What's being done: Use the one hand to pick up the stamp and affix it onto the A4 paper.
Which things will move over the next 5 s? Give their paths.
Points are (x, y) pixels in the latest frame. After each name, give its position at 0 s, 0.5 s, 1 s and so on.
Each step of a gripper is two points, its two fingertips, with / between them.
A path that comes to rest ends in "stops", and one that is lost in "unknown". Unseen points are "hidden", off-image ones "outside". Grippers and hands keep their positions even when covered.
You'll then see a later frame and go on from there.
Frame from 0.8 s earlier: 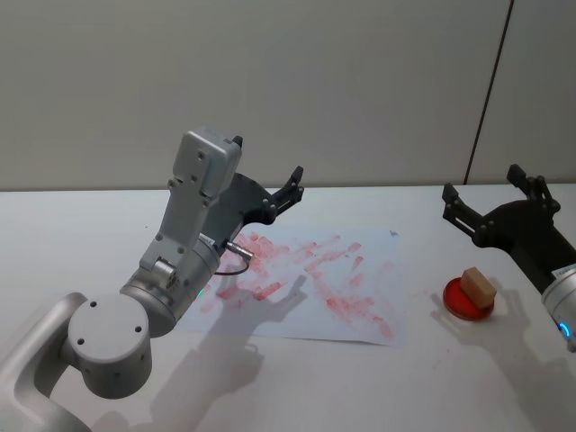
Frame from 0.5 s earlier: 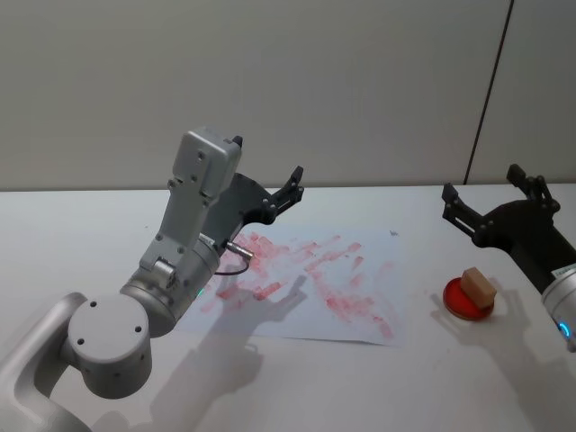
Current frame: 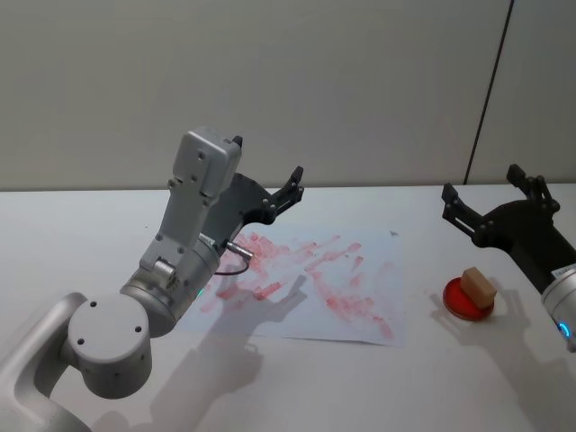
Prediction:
wooden block stamp: (478, 288) (478, 288) (478, 288) (478, 288) (478, 288) (478, 288) (480, 289) (480, 288) (465, 258) (405, 224) (366, 242)
robot's right gripper: (447, 193)/(508, 174) (448, 196)/(509, 177) (465, 243)/(525, 220) (484, 282)/(542, 259) (472, 295)/(526, 271) (456, 297)/(504, 274) (459, 292)/(487, 278) (467, 289)/(478, 283) (452, 257)/(463, 251) (389, 213)/(400, 208) (347, 238)/(358, 232)

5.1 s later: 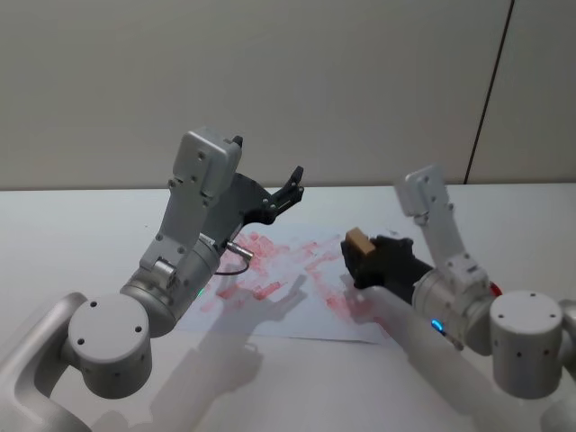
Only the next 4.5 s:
wooden block stamp: (360, 248) (356, 279) (354, 285) (356, 257) (405, 226) (472, 232) (496, 257) (488, 276) (482, 286) (482, 288)
robot's right gripper: (345, 248)/(356, 242) (342, 279)/(352, 273) (342, 290)/(352, 284) (339, 273)/(349, 267) (382, 211)/(393, 207) (465, 234)/(477, 230) (486, 257)/(498, 253) (474, 277)/(485, 273) (459, 287)/(486, 276) (447, 294)/(496, 275)

